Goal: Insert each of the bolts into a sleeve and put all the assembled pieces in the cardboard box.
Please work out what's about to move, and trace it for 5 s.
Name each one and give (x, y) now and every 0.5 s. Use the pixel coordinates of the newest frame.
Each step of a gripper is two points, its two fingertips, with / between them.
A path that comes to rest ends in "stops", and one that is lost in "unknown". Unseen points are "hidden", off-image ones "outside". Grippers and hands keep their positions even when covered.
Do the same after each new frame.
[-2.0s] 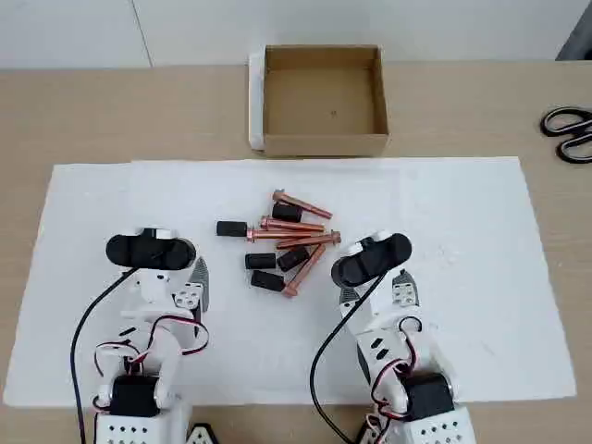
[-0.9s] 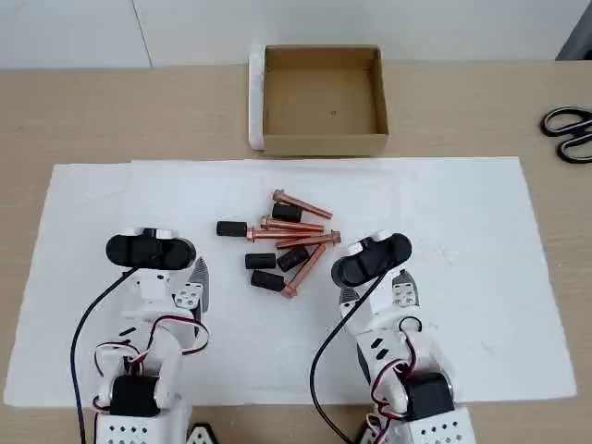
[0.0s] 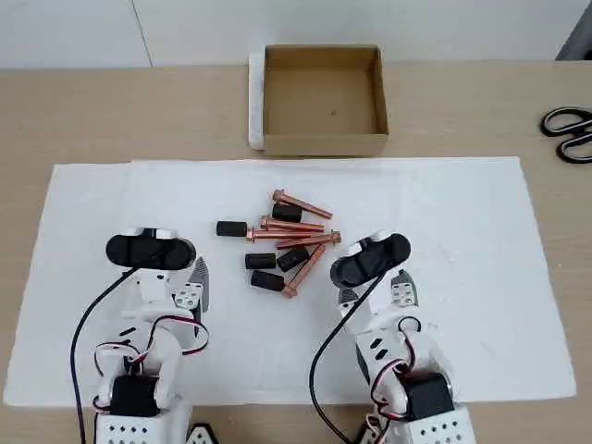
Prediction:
left gripper: (154, 258)/(201, 257) (154, 258)/(201, 257) (154, 258)/(201, 257) (154, 258)/(201, 257) (155, 258)/(201, 257) (155, 258)/(201, 257) (96, 258)/(140, 245) (35, 287)/(65, 260) (0, 334)/(6, 297) (0, 337)/(1, 300) (0, 338)/(0, 301)
right gripper: (347, 286)/(401, 269) (341, 289)/(397, 270) (354, 255)/(407, 234) (366, 221)/(418, 199) (305, 230)/(345, 203) (262, 238)/(292, 206) (244, 239)/(268, 205) (236, 242)/(256, 207) (230, 247)/(247, 212) (230, 239)/(238, 219) (232, 235)/(239, 217)

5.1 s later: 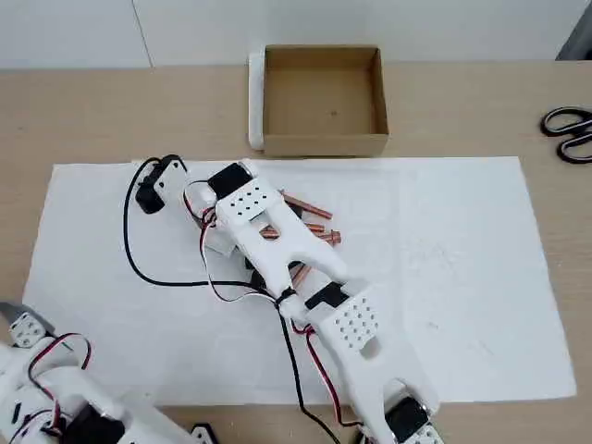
black sleeve: hidden hidden hidden (393, 229) (388, 243) (374, 247) (366, 253) (368, 253) (369, 253) (370, 253) (379, 246)
left gripper: (0, 338)/(0, 302) (0, 336)/(5, 299) (17, 306)/(37, 276) (46, 259)/(85, 240) (99, 224)/(149, 219) (105, 230)/(155, 228) (109, 233)/(158, 232) (109, 233)/(158, 232) (109, 233)/(158, 232) (109, 233)/(158, 232) (138, 229)/(183, 234)
right gripper: (233, 234)/(240, 216) (253, 212)/(265, 197) (297, 209)/(314, 199) (359, 220)/(379, 216) (377, 240)/(399, 237) (364, 244)/(384, 241) (356, 252)/(376, 247) (358, 251)/(377, 246) (359, 251)/(378, 246) (360, 251)/(379, 247) (369, 243)/(389, 240)

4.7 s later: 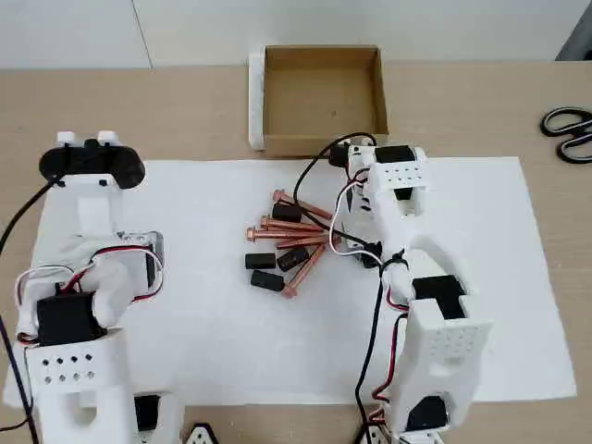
black sleeve: (370, 253) (386, 241) (401, 229) (414, 219) (417, 220) (436, 220) (498, 214) (549, 225) stops
left gripper: (109, 233)/(158, 232) (158, 226)/(199, 236) (206, 218)/(239, 239) (251, 210)/(277, 241) (280, 200)/(302, 234) (299, 203)/(315, 240) (295, 196)/(313, 232) (303, 210)/(318, 245) (306, 216)/(318, 248) (308, 222)/(318, 252) (314, 228)/(320, 250)
right gripper: (360, 252)/(379, 247) (375, 238)/(395, 235) (391, 225)/(412, 224) (404, 214)/(425, 215) (407, 214)/(428, 215) (426, 215)/(447, 216) (489, 205)/(510, 213) (543, 216)/(561, 228) stops

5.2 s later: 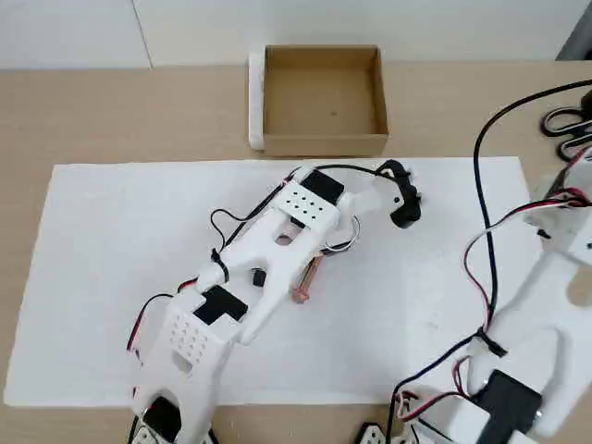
black sleeve: (550, 226) (550, 226) (550, 226) (524, 214) (481, 191) hidden hidden (393, 237) (352, 243) (352, 243) (338, 248)
copper bolt: hidden (314, 236) hidden hidden (243, 137) (223, 140) (228, 129) (234, 118) (202, 127) (191, 163) (215, 179)
left gripper: (317, 231)/(322, 247) (326, 227)/(330, 241) (316, 199)/(323, 212) (290, 144)/(300, 154) (243, 120)/(256, 126) (222, 120)/(235, 124) (224, 114)/(240, 118) (225, 108)/(244, 111) (190, 118)/(213, 124) (180, 157)/(201, 160) (204, 173)/(225, 177)
right gripper: (544, 216)/(562, 228) (544, 216)/(562, 228) (544, 216)/(562, 228) (517, 204)/(536, 216) (469, 191)/(493, 196) (426, 205)/(450, 206) (405, 217)/(429, 218) (384, 229)/(408, 230) (338, 241)/(364, 238) (337, 241)/(364, 238) (324, 249)/(349, 243)

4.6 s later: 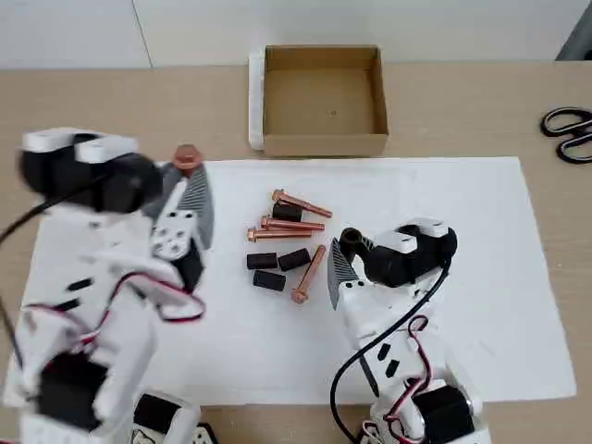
black sleeve: (352, 243) (335, 250) (318, 256) (302, 263) stops
copper bolt: (189, 170) (222, 181) (255, 192) (289, 203) stops
left gripper: (178, 165)/(199, 167) (211, 175)/(232, 179) (244, 186)/(265, 191) (278, 196)/(298, 203) stops
right gripper: (337, 241)/(364, 238) (321, 251)/(346, 245) (305, 261)/(328, 251) (290, 271)/(310, 258) stops

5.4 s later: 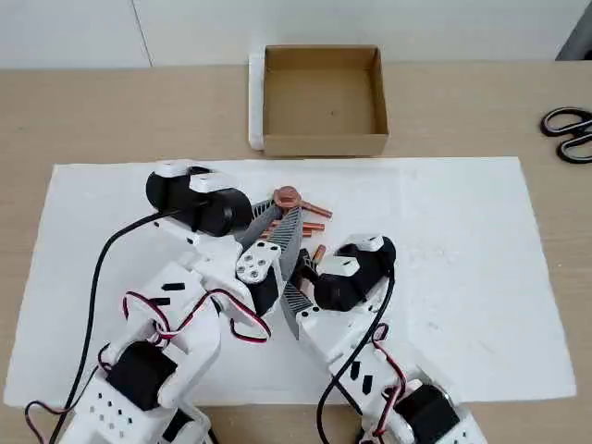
black sleeve: (301, 263) (301, 263) (300, 263) (299, 263) (300, 263) (300, 264) (300, 264) (299, 266) (303, 265) (331, 242) (402, 168)
copper bolt: (287, 207) (289, 211) (291, 214) (291, 220) (294, 234) (295, 245) (295, 255) (295, 264) (301, 263) (332, 237) (404, 162)
left gripper: (277, 201)/(298, 207) (279, 205)/(300, 211) (281, 209)/(302, 215) (281, 214)/(302, 220) (284, 231)/(304, 236) (286, 242)/(305, 248) (286, 252)/(305, 258) (285, 262)/(306, 272) (226, 240)/(263, 264) (99, 235)/(165, 235) (79, 253)/(140, 245)
right gripper: (289, 271)/(309, 258) (289, 271)/(309, 258) (288, 271)/(309, 258) (287, 271)/(307, 258) (288, 271)/(308, 258) (288, 272)/(309, 259) (288, 272)/(309, 259) (287, 273)/(308, 260) (291, 269)/(314, 258) (316, 242)/(343, 235) (385, 161)/(417, 163)

